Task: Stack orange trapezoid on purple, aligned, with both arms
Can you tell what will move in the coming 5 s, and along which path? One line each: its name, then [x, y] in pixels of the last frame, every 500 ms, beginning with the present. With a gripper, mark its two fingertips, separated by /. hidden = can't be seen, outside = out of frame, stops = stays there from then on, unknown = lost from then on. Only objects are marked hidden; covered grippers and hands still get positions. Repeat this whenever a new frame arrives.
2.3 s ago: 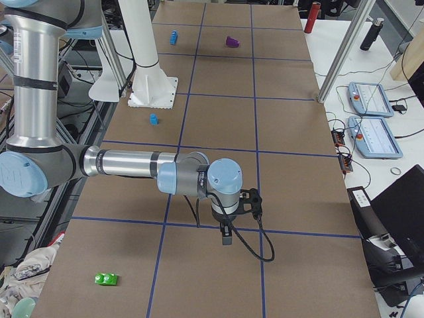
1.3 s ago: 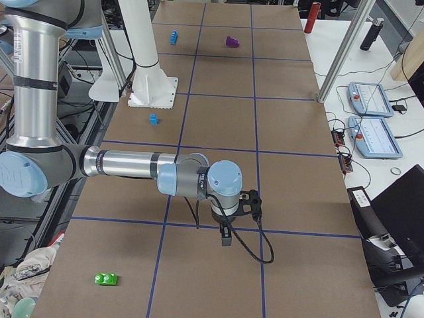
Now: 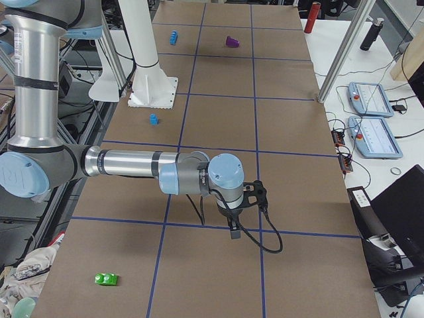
purple trapezoid block: [233, 42] [233, 42] [233, 42] [233, 42] [233, 42] [233, 43] [233, 50] [233, 57] [233, 65] [231, 76] [230, 87]
robot's left gripper: outside outside/[240, 4] [236, 19]/[234, 24] [229, 34]/[227, 40] [229, 40]/[226, 46] [229, 44]/[227, 47] [228, 44]/[227, 46] [232, 50]/[232, 53] [226, 75]/[226, 77] [225, 90]/[225, 93] [224, 92]/[223, 95]
robot's right gripper: [230, 207]/[235, 231] [234, 186]/[240, 209] [240, 178]/[245, 199] stops

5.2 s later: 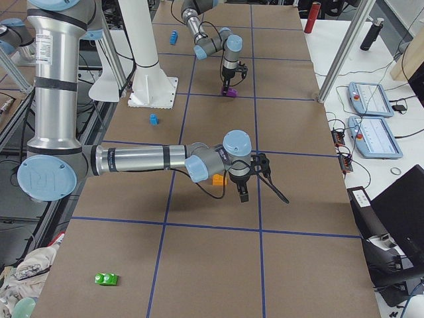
orange trapezoid block: [219, 180] [219, 180] [219, 180] [219, 180] [219, 180] [219, 180] [219, 180] [219, 180] [219, 180] [220, 176] [222, 169]
robot's left gripper: [223, 92]/[223, 96] [223, 93]/[222, 96] [222, 93]/[222, 96] [223, 89]/[222, 96] [231, 66]/[229, 74] [245, 24]/[240, 31] [248, 12]/[243, 18] stops
robot's right gripper: [238, 179]/[243, 198] [238, 179]/[243, 199] [238, 179]/[243, 199] [238, 179]/[243, 199] [236, 168]/[237, 188] [226, 163]/[226, 181] [220, 163]/[221, 179] [217, 169]/[218, 182] [215, 172]/[216, 185] [215, 175]/[215, 184] [215, 176]/[215, 182]

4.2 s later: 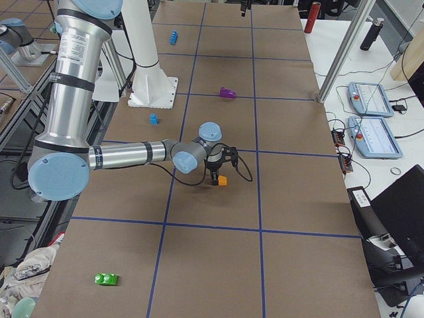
orange trapezoid block: [219, 180] [221, 174] [223, 167] [225, 153] [226, 123] [228, 92] [229, 82] [228, 83] stops
robot's left gripper: [248, 12]/[242, 18] [248, 12]/[242, 18] [247, 12]/[242, 18] [247, 9]/[241, 15] [245, 0]/[241, 6] stops
robot's right gripper: [215, 173]/[216, 185] [214, 176]/[215, 183] [215, 172]/[216, 178] [226, 139]/[227, 145] [228, 100]/[228, 105] [225, 80]/[225, 84] [225, 78]/[225, 81] [224, 80]/[223, 83] stops

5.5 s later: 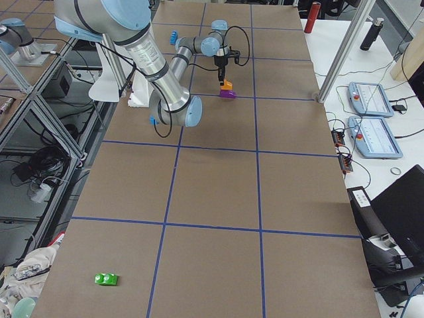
robot's left gripper: outside/[242, 5] outside/[242, 5] outside/[242, 5] outside/[242, 5] outside/[242, 5] outside/[242, 5] outside/[241, 5] [240, 1]/[237, 6] outside/[234, 5] outside/[233, 0] outside
robot's right gripper: [222, 82]/[222, 86] [222, 84]/[222, 87] [222, 84]/[221, 87] [221, 86]/[220, 89] [221, 87]/[221, 91] [222, 82]/[222, 90] [234, 75]/[234, 85] [249, 94]/[251, 106] [258, 136]/[266, 151] [244, 176]/[252, 196] [227, 197]/[232, 220]

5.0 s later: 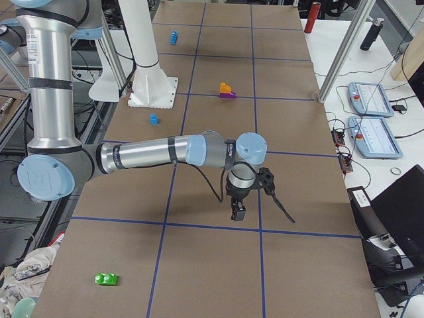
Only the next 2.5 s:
robot's right gripper: [228, 197]/[232, 219] [220, 205]/[224, 228] [220, 203]/[224, 226] [221, 203]/[226, 226] stops

